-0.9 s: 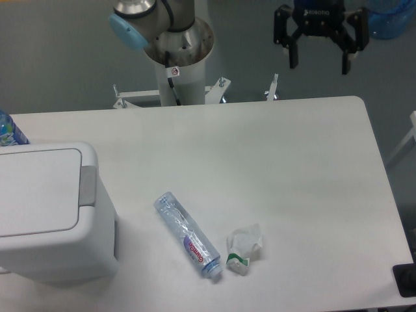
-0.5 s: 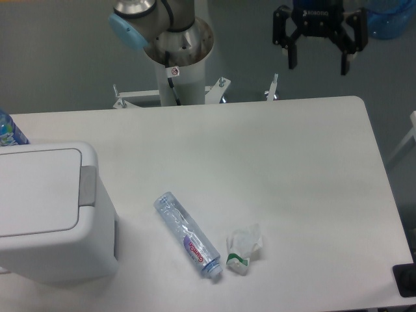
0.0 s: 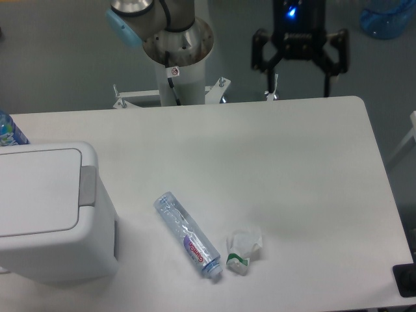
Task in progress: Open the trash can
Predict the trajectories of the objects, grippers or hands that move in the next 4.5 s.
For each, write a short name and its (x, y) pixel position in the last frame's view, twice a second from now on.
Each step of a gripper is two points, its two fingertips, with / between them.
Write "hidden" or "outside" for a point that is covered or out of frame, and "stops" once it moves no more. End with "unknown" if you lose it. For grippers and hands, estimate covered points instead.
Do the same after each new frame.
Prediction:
white trash can lid: (39, 192) (39, 192) (39, 192) (39, 192) (39, 192) (39, 192) (39, 192) (37, 189) (32, 183) hidden
gripper: (326, 95)/(274, 92) (257, 142)/(205, 143) (189, 161)/(137, 159) (159, 182)/(107, 178) (146, 188)/(95, 182) (144, 190)/(93, 184) (144, 191)/(93, 185) (144, 191)/(93, 186) (144, 192)/(94, 186) (145, 186)/(91, 179)

